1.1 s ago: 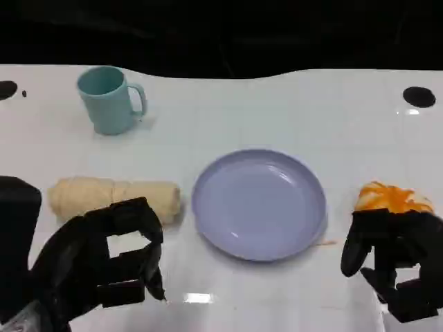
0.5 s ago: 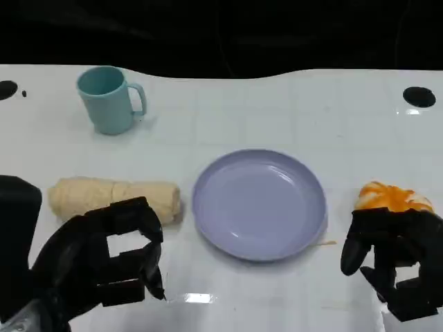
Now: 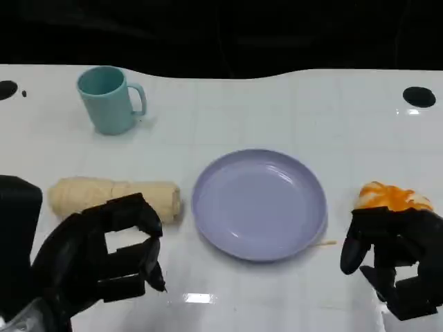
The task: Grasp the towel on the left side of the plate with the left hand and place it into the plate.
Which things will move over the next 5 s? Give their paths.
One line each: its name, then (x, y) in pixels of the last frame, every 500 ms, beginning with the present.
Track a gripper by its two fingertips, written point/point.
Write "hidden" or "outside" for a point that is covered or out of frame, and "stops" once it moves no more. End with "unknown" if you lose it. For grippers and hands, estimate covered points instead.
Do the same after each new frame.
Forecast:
rolled beige towel: (115, 201) (115, 201) (115, 201) (115, 201) (116, 199) (118, 196) (120, 192) (152, 171) (225, 169) (252, 193) (253, 199)
left black robot gripper: (147, 272)/(159, 236) (163, 235)/(176, 195) (159, 233)/(165, 168) (138, 221)/(149, 160) (132, 218)/(142, 169) (131, 216)/(141, 171) (130, 213)/(140, 173) (161, 195)/(170, 147) (232, 196)/(243, 146) (260, 217)/(274, 170) (259, 220)/(280, 162)
right black robot gripper: (361, 267)/(347, 273) (356, 269)/(342, 274) (352, 271)/(337, 276) (349, 271)/(335, 276) (349, 272)/(334, 277) stops

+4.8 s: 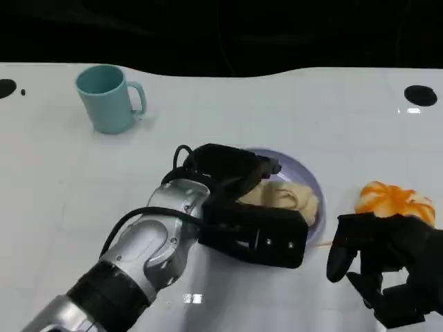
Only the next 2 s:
left black robot gripper: (262, 224)/(279, 169) (256, 214)/(280, 152) (215, 193)/(258, 158) (147, 233)/(174, 205) (140, 263)/(157, 235)

